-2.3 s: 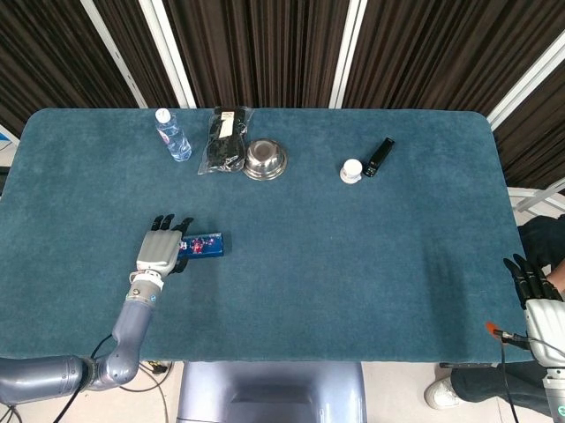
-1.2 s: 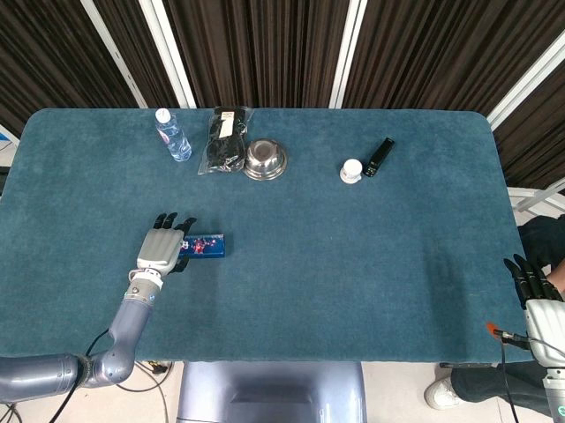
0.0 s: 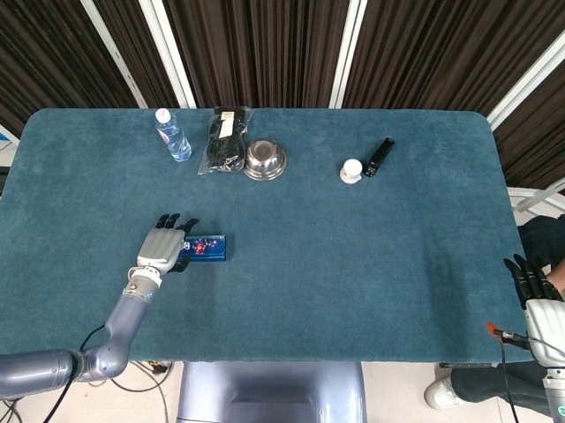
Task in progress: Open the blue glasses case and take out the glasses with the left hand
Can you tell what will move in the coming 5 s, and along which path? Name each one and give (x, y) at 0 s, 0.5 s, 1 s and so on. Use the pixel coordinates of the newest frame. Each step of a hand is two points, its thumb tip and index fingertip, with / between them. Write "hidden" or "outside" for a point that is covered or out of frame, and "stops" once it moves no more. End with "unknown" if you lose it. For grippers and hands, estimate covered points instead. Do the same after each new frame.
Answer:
blue glasses case: (192, 249) (196, 246) (196, 241) (197, 236) (197, 234) (197, 234) (197, 234) (197, 234) (197, 234) (197, 234) (193, 240)
left robot hand: (189, 258)/(198, 220) (192, 253)/(201, 215) (191, 240)/(201, 208) (188, 244)/(194, 199) (177, 259)/(183, 208) (162, 278)/(174, 229) (165, 276)/(176, 233) (164, 274)/(176, 232) (160, 278)/(173, 237) (159, 284)/(173, 245) (161, 295)/(176, 258)

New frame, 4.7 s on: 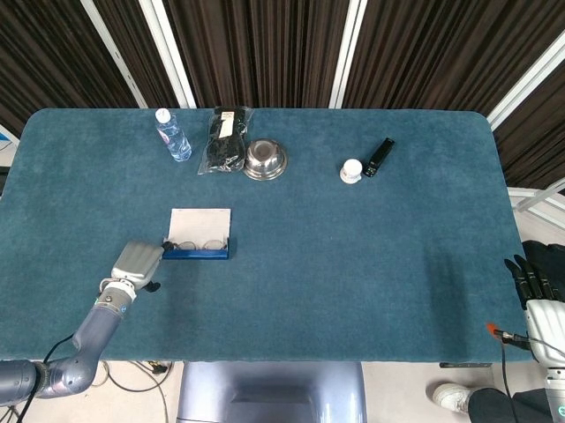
blue glasses case: (197, 234) (190, 245) (188, 261) (196, 271) (202, 277) (203, 278) (203, 278) (203, 278) (202, 282) (201, 284) (201, 286)
thin-framed glasses: (200, 247) (200, 254) (203, 260) (208, 263) (213, 265) (214, 265) (214, 265) (214, 265) (207, 266) (203, 267) (200, 269)
left robot hand: (160, 285)/(173, 247) (162, 302)/(177, 266) (178, 316)/(196, 281) (199, 320)/(219, 287) (212, 312)/(230, 280) (215, 295)/(233, 258) (212, 277)/(228, 240) (203, 273)/(216, 239) (189, 274)/(200, 242) (176, 276)/(186, 245) (169, 282)/(179, 250)

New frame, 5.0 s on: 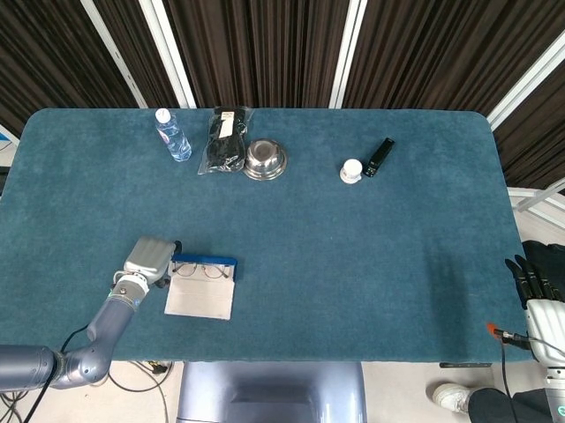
blue glasses case: (201, 286) (201, 286) (201, 286) (201, 286) (201, 286) (201, 286) (198, 281) (192, 271) (182, 258) (179, 252) (178, 253)
thin-framed glasses: (200, 270) (200, 270) (200, 270) (200, 270) (200, 270) (200, 269) (198, 265) (192, 255) (182, 241) (180, 237) (178, 261)
left robot hand: (169, 282)/(178, 250) (177, 272)/(185, 245) (193, 267)/(200, 246) (201, 266)/(206, 250) (202, 265)/(206, 252) (201, 264)/(205, 252) (198, 261)/(202, 249) (192, 250)/(197, 239) (181, 240)/(184, 226) (177, 236)/(182, 221) (175, 236)/(180, 221)

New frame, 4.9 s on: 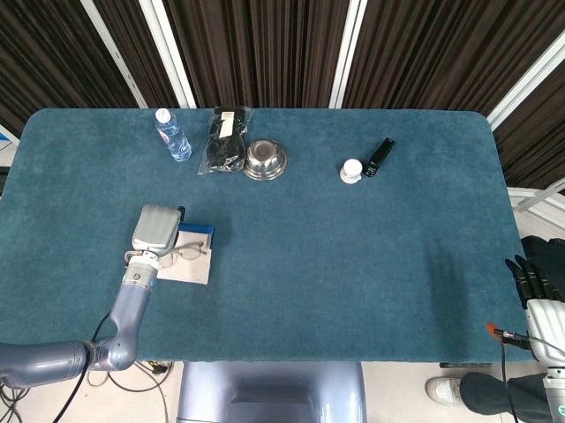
thin-framed glasses: (178, 255) (178, 279) stops
left robot hand: (177, 236)/(182, 221) (172, 237)/(177, 220) (170, 242)/(173, 208) (172, 256)/(174, 232) (166, 270)/(167, 252) (168, 278)/(169, 264) (172, 279)/(173, 268) stops

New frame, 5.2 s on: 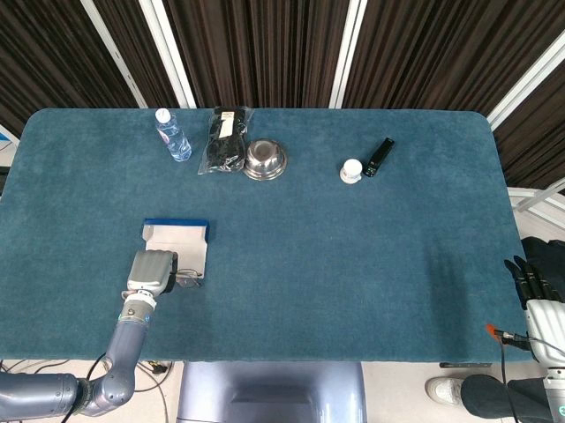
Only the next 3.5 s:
thin-framed glasses: (175, 277) (178, 273) (196, 265) (232, 270) (245, 272) (246, 268) stops
left robot hand: (174, 277)/(175, 271) (177, 272)/(177, 267) (193, 265)/(195, 260) (229, 270)/(232, 264) (244, 274)/(245, 268) (246, 281)/(248, 263) (209, 272)/(211, 249) (114, 304)/(114, 250)

